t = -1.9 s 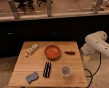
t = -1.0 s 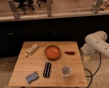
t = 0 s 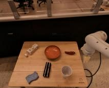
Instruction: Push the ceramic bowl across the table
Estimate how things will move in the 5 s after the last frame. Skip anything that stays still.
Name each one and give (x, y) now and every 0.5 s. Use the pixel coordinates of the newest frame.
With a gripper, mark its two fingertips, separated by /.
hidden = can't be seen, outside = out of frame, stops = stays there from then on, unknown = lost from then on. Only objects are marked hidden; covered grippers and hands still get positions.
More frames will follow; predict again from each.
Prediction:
robot's right gripper: (84, 63)/(81, 51) (84, 63)/(81, 51) (84, 63)/(81, 51) (82, 62)/(79, 50) (81, 61)/(77, 49) (80, 60)/(76, 48) (79, 59)/(75, 48) (78, 58)/(74, 47) (78, 58)/(73, 47) (77, 57)/(72, 46) (76, 56)/(72, 46)

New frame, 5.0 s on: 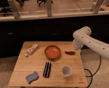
robot's right gripper: (76, 56)/(72, 46) (76, 56)/(71, 46) (75, 55)/(71, 45) (75, 55)/(70, 45) (74, 54)/(69, 45) (73, 54)/(68, 45) (72, 54)/(68, 45) (71, 54)/(67, 45) (71, 54)/(66, 45) (70, 53)/(66, 46) (68, 51)/(66, 48)

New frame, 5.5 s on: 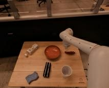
robot's right gripper: (66, 51)/(66, 50) (63, 52)/(62, 51) (60, 53)/(60, 53) (58, 54)/(57, 53) (57, 54)/(56, 54) (55, 55)/(55, 54) (54, 56)/(53, 55) (52, 57)/(52, 56) (52, 57)/(51, 56) (51, 57)/(50, 56) (47, 56)/(46, 56)

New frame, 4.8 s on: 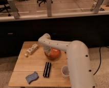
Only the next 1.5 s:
orange ceramic bowl: (53, 52) (51, 52) (49, 53) (47, 54)
robot's right gripper: (48, 56)/(48, 56) (46, 56)/(46, 55) (43, 56)/(42, 55) (41, 56)/(41, 56)

